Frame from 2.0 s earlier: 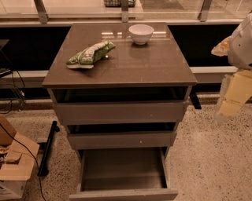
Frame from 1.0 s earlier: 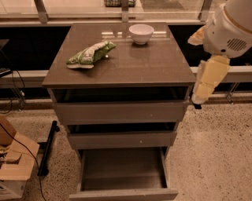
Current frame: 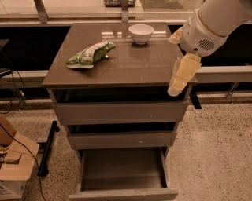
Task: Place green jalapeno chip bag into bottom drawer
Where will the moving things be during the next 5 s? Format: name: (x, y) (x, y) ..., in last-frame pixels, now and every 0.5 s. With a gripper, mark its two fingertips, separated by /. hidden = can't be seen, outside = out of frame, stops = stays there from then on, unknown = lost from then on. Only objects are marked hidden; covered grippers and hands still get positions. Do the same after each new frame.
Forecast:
green jalapeno chip bag: (90, 55) (90, 55) (90, 55) (90, 55) (90, 55) (90, 55) (90, 55) (86, 56) (84, 56) (85, 57) (89, 58)
robot gripper: (172, 93)/(170, 40) (138, 81)/(144, 39) (119, 76)/(127, 40) (116, 76)/(124, 40) (110, 74)/(118, 42) (99, 70)/(107, 39) (92, 67)/(100, 35) (87, 66)/(93, 38) (88, 59)/(90, 44) (90, 54)/(89, 48) (93, 54)/(92, 49)

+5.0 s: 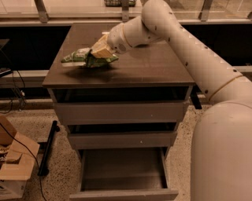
green jalapeno chip bag: (89, 58) (92, 61) (113, 65) (133, 76) (139, 94) (132, 125) (119, 141) (118, 145) (118, 152) (119, 162) (123, 173)
robot gripper: (93, 54)/(92, 49) (96, 55)/(96, 50) (117, 56)/(118, 51) (136, 67)/(137, 62) (143, 94)/(143, 89) (133, 117)/(134, 112) (123, 133)/(124, 129) (120, 139)/(121, 136) (119, 147)/(119, 143) (121, 156)/(121, 153) (125, 168)/(126, 166)

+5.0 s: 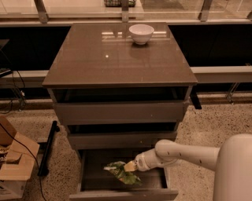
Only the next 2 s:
green jalapeno chip bag: (123, 173) (125, 181) (126, 185) (127, 185) (131, 185)
robot gripper: (125, 168)/(126, 166) (127, 177)/(127, 174) (128, 183)/(128, 180) (125, 183)/(128, 180) (119, 184)/(126, 178)

